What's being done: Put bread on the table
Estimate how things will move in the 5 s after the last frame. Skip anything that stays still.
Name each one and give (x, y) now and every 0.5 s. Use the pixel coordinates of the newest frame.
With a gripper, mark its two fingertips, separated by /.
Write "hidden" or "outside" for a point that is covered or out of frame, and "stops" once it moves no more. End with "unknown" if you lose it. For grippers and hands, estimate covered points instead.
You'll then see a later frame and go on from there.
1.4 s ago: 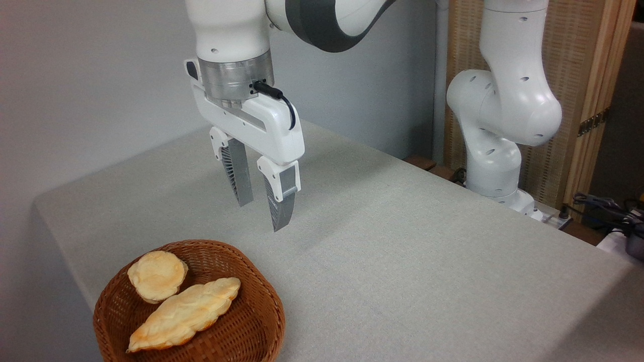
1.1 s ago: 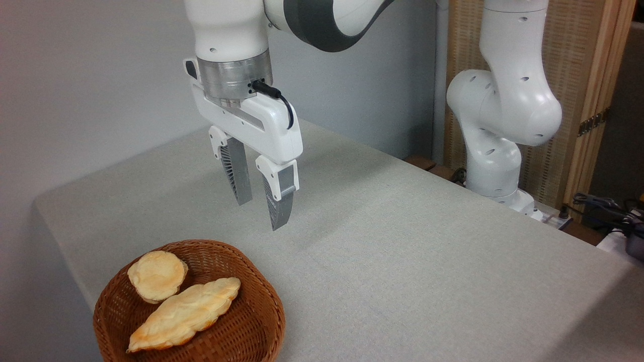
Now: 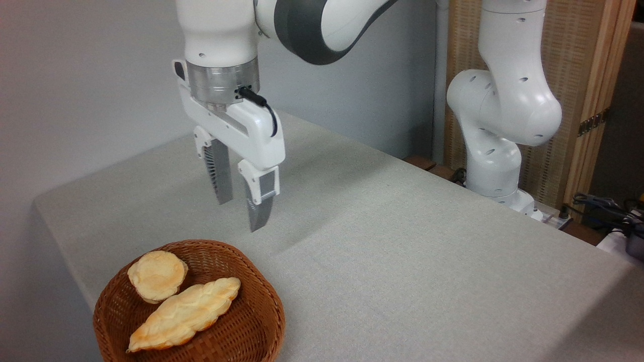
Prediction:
round golden bread roll: (158, 277) (158, 277) (158, 277) (158, 277) (155, 274) (152, 271) (154, 259) (207, 224) (257, 223) (275, 226) (280, 224)
robot gripper: (225, 202)/(258, 229) (168, 223)/(204, 254) (154, 253)/(209, 266) (129, 280)/(184, 291) (129, 275)/(179, 286) (129, 269)/(175, 281) (133, 255)/(174, 267) (188, 216)/(219, 233) (242, 211)/(265, 230) (256, 216)/(280, 235) (255, 216)/(282, 236)

